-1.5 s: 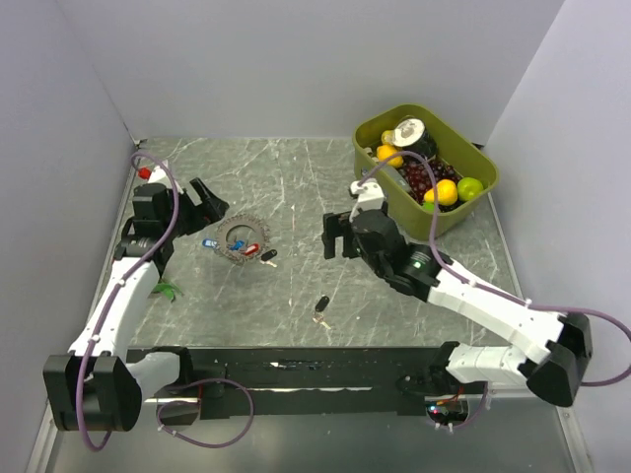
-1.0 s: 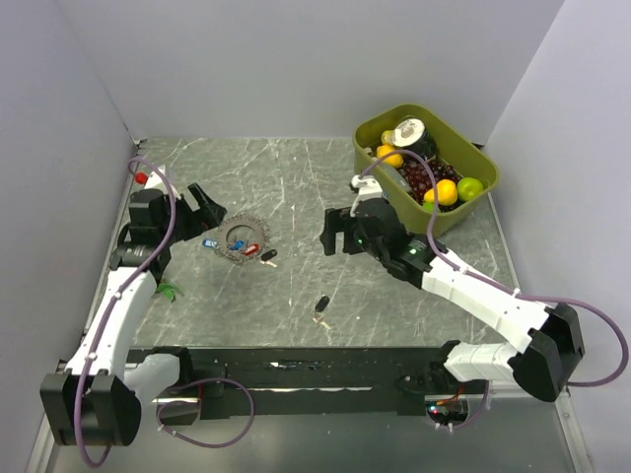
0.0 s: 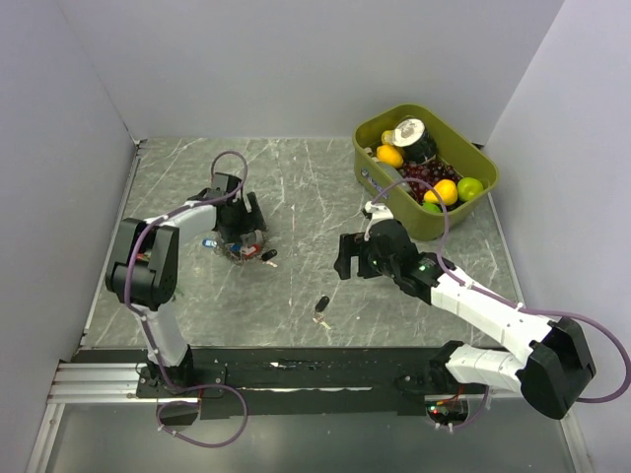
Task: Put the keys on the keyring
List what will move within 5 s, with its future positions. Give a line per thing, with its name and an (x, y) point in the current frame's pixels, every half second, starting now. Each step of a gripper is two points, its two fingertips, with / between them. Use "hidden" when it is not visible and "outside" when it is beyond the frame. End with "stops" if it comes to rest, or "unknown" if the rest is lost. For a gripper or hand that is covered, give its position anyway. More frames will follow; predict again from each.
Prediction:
large metal keyring with tagged keys: (243, 238) (253, 239) (263, 240) (271, 240) (274, 240) (277, 239) (277, 249) (278, 262) (278, 269) stops
robot's left gripper: (241, 239)/(265, 229) (277, 238)/(300, 231) (276, 226)/(300, 220) (214, 238)/(236, 222) (241, 247)/(260, 235) (249, 237)/(270, 230) (249, 244)/(272, 242) (252, 274)/(277, 275) (242, 257)/(269, 252) (229, 266)/(249, 251) (231, 258)/(251, 245)
robot's right gripper: (336, 265)/(366, 260) (338, 270)/(367, 265) (339, 269)/(368, 264) (334, 281)/(363, 274) (330, 287)/(358, 279) (330, 287)/(357, 280) (327, 286)/(355, 278) (326, 286)/(353, 277) (317, 275)/(344, 267) (311, 277)/(337, 268) (296, 261)/(319, 256)

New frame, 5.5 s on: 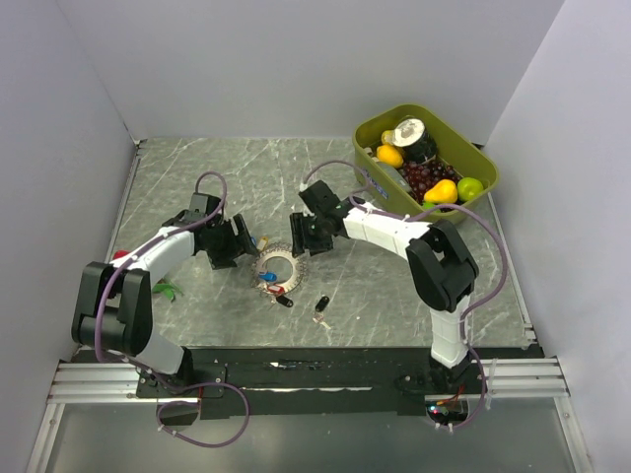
large metal keyring with tagged keys: (278, 269) (278, 269) (280, 268) (279, 278) (278, 282) stops
robot's left gripper: (236, 264)/(257, 253) (235, 264)/(257, 254) (233, 270)/(256, 260) (232, 269)/(255, 259) (232, 269)/(253, 260) (239, 287)/(259, 279) (255, 276)/(278, 272) (265, 272)/(288, 268) (261, 266)/(284, 260) stops
robot's right gripper: (294, 255)/(311, 253) (297, 256)/(307, 255) (303, 257)/(303, 257) (297, 267)/(304, 266) (299, 256)/(318, 253) (305, 267)/(322, 263) (305, 286)/(318, 282) (300, 290)/(309, 287) (297, 292)/(306, 289) (294, 291)/(300, 288) (296, 293)/(296, 293)

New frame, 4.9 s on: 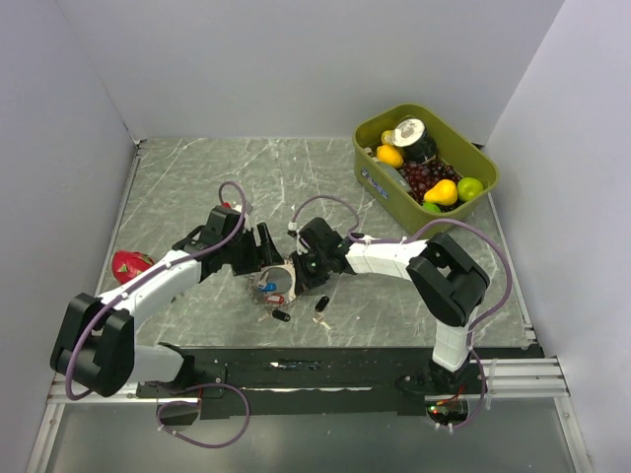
large metal keyring with tagged keys: (274, 282) (276, 285) (277, 286) (277, 286) (276, 284) (271, 276) (263, 265) (255, 254) (244, 264) (253, 274) (263, 272)
robot's left gripper: (260, 268)/(282, 261) (255, 264)/(277, 257) (249, 260)/(272, 255) (253, 264)/(264, 261) (259, 266)/(259, 266) (253, 240)/(253, 240) (246, 231)/(246, 231) (246, 228)/(246, 228) (232, 241)/(232, 241) (249, 245)/(249, 245) (258, 236)/(282, 239)
robot's right gripper: (296, 292)/(296, 292) (293, 298)/(293, 298) (289, 279)/(297, 276) (303, 272)/(312, 269) (303, 272)/(312, 269) (305, 260)/(317, 256) (307, 263)/(326, 257) (308, 265)/(328, 258) (307, 267)/(330, 259) (311, 272)/(335, 264) (312, 271)/(336, 263)

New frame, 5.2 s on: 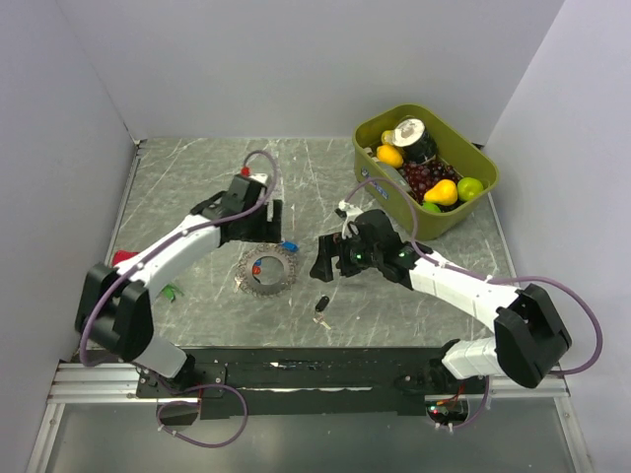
large metal keyring with tagged keys: (268, 270) (268, 270) (268, 270) (272, 271) (281, 278) (283, 284) (284, 285) (284, 286) (283, 295) (283, 301) (283, 301)
robot's left gripper: (250, 235)/(279, 237) (221, 261)/(245, 251) (236, 260)/(262, 255) (249, 268)/(269, 268) (257, 288)/(279, 290) (240, 265)/(269, 259) (235, 279)/(255, 264) (241, 279)/(258, 266) (239, 277)/(258, 263) (237, 266)/(256, 254) (248, 262)/(268, 256)
robot's right gripper: (311, 273)/(336, 265) (302, 271)/(327, 264) (300, 271)/(324, 263) (302, 273)/(327, 265) (306, 277)/(330, 269) (288, 275)/(313, 263) (272, 295)/(294, 281) (266, 301)/(287, 287) (263, 326)/(280, 309) (283, 251)/(306, 239) (300, 266)/(319, 260)

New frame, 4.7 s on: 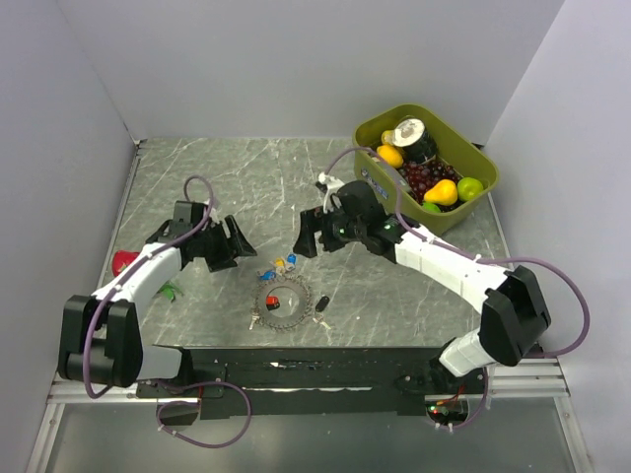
robot's left gripper: (236, 264)/(255, 253) (247, 261)/(266, 256) (241, 272)/(260, 266) (237, 269)/(251, 262) (256, 268)/(268, 266) (266, 276)/(273, 275) (266, 277)/(273, 276) (265, 270)/(272, 269) (266, 275)/(271, 274) (269, 276)/(269, 276) (272, 260)/(272, 260)
robot's right gripper: (294, 250)/(317, 241) (297, 270)/(316, 264) (273, 271)/(289, 264) (272, 277)/(283, 272) (297, 276)/(309, 274) (306, 274)/(318, 272) (307, 274)/(318, 272) (307, 274)/(318, 272) (307, 274)/(318, 272) (308, 275)/(320, 273) (307, 269)/(320, 264)

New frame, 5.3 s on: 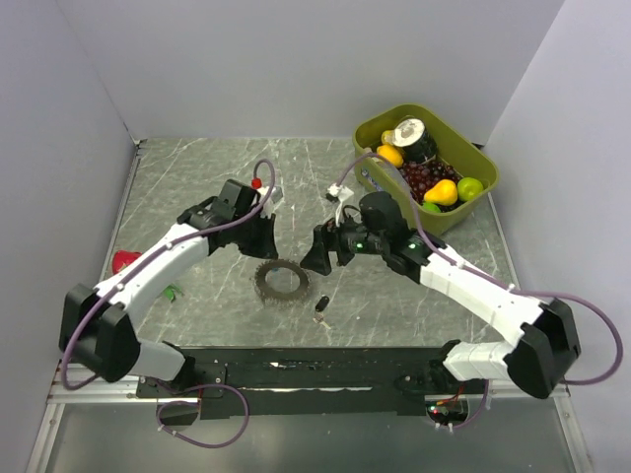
large metal keyring with tagged keys: (282, 281) (291, 269) (294, 272) (297, 273) (277, 270) (263, 264) (284, 243) (276, 267) (273, 267) (273, 270) (279, 275)
robot's left gripper: (277, 256)/(277, 256) (285, 251)/(285, 251) (290, 247)/(290, 247) (291, 247)/(291, 247) (275, 244)/(275, 244) (264, 240)/(264, 240) (272, 250)/(272, 250) (260, 279)/(279, 278) (253, 251)/(279, 246) (250, 257)/(269, 252) (249, 276)/(264, 271)
robot's right gripper: (301, 263)/(319, 248) (300, 257)/(312, 234) (298, 250)/(303, 231) (298, 247)/(301, 235) (295, 245)/(302, 237) (296, 248)/(304, 241) (303, 256)/(312, 249) (304, 258)/(313, 252) (303, 267)/(316, 264) (295, 273)/(315, 273) (294, 270)/(315, 267)

